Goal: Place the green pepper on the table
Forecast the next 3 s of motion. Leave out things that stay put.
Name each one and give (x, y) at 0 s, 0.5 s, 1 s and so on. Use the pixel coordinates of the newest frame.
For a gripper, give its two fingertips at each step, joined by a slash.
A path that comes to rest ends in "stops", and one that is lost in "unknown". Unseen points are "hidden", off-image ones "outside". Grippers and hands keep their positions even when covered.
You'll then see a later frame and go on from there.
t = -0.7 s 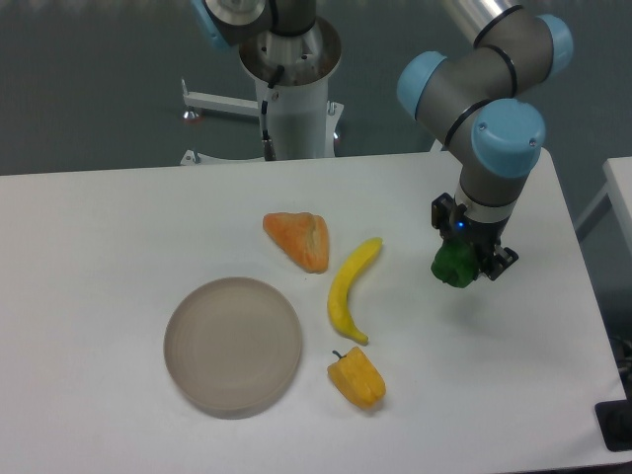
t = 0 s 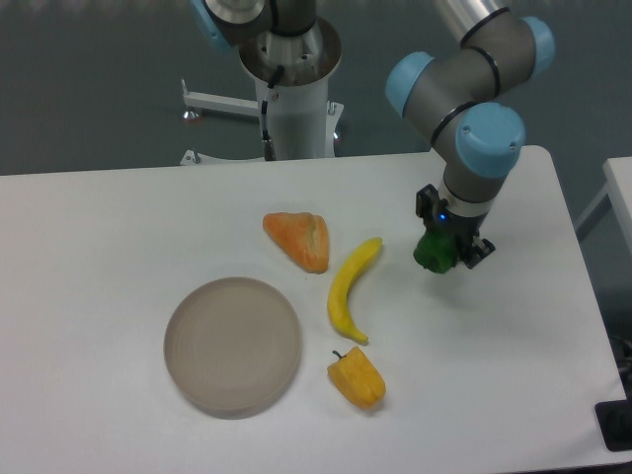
green pepper: (436, 251) (412, 223) (418, 220) (423, 218) stops
gripper: (451, 259)/(447, 255) (419, 226)/(415, 222) (443, 230)/(419, 192) (460, 240)/(425, 206) (461, 285)/(421, 247) (451, 308)/(412, 269) (447, 300)/(409, 261)

